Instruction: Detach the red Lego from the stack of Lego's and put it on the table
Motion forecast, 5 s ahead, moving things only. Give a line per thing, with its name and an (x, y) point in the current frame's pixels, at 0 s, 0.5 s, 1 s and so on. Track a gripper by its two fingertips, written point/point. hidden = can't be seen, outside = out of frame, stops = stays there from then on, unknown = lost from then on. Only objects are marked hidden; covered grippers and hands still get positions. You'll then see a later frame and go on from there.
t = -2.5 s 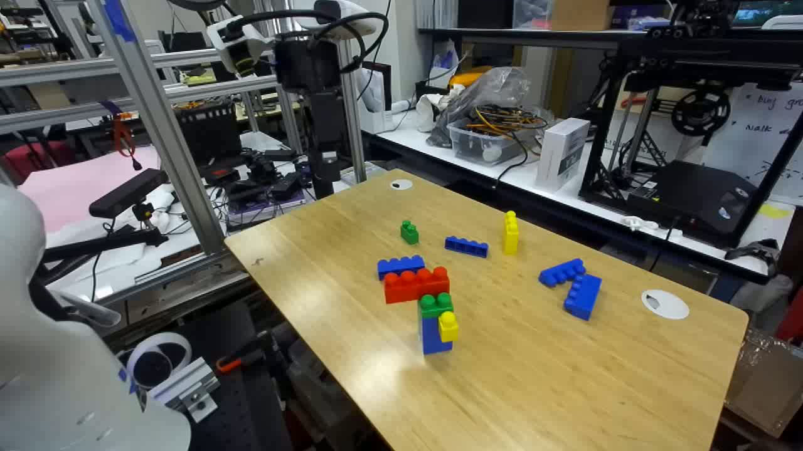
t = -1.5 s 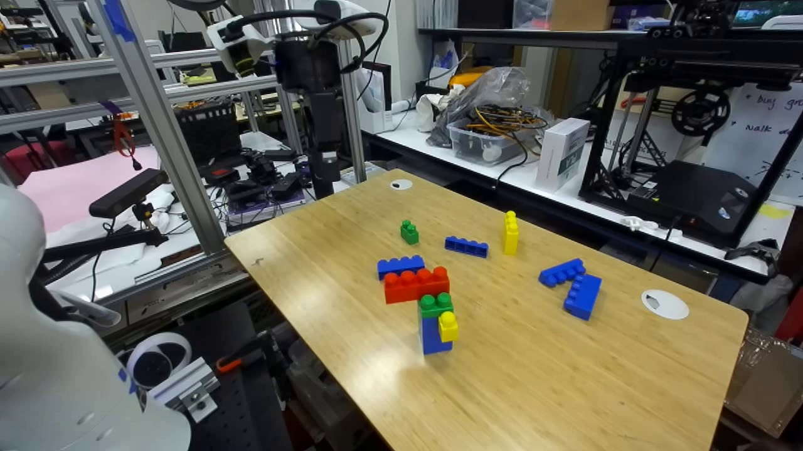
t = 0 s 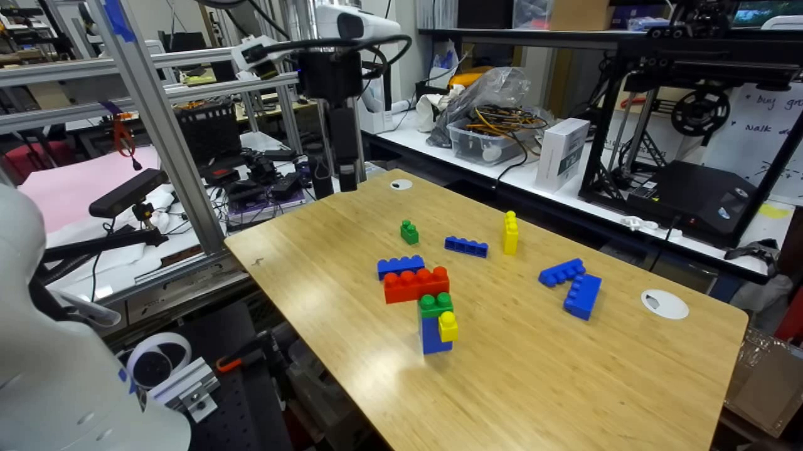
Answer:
gripper: (353, 189)/(344, 173) (384, 217)/(379, 192) (383, 261)/(383, 236) (391, 276)/(390, 251) (397, 286)/(393, 260) (403, 293)/(396, 267) (408, 291)/(401, 265) (411, 287)/(404, 261) (409, 290)/(403, 264) (408, 290)/(405, 275) (408, 289)/(406, 279)

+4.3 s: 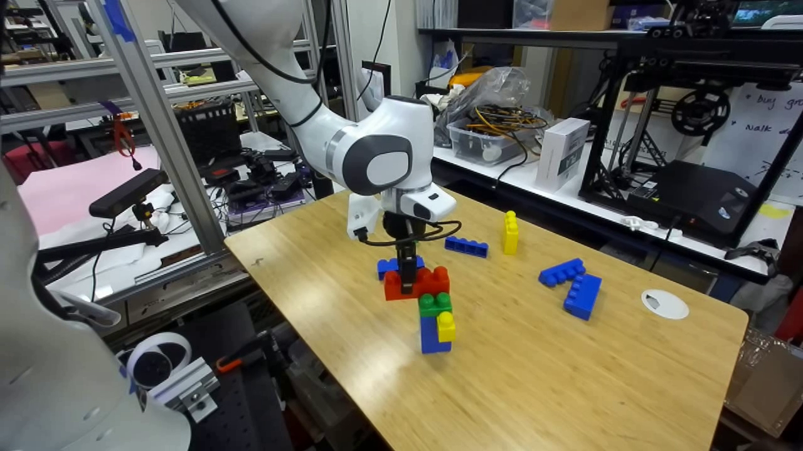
long red Lego brick: (417, 283) (420, 279) (423, 261) (416, 240) (411, 225) (422, 235) (449, 282) (478, 347) (480, 350) (483, 350) (489, 344)
blue, green and yellow Lego stack: (435, 323) (439, 319) (443, 299) (429, 286) (409, 278) (398, 277) stops
gripper: (408, 291)/(404, 270) (408, 289)/(406, 279) (411, 276)/(409, 266) (407, 255)/(404, 245) (402, 231)/(395, 220) (412, 244)/(404, 231) (443, 297)/(436, 284) (465, 361)/(461, 347) (469, 370)/(467, 356) (469, 359)/(467, 346) (476, 351)/(473, 338)

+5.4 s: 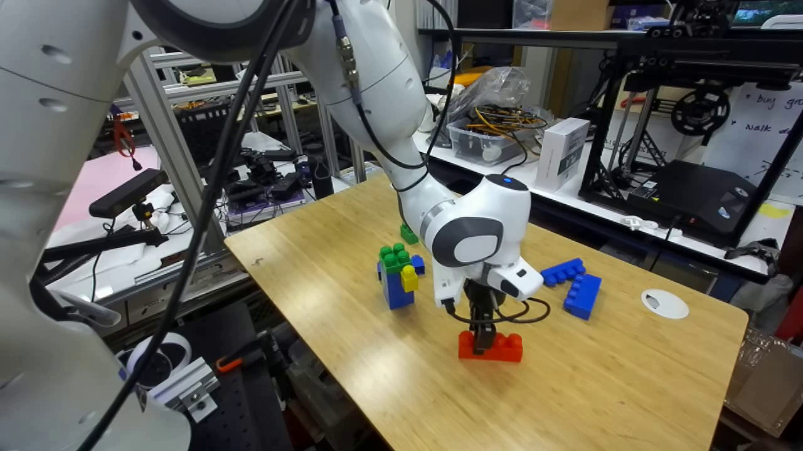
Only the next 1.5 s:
gripper: (479, 352)/(474, 331) (470, 313)/(462, 283) (414, 227)/(400, 209) (393, 208)/(376, 195)

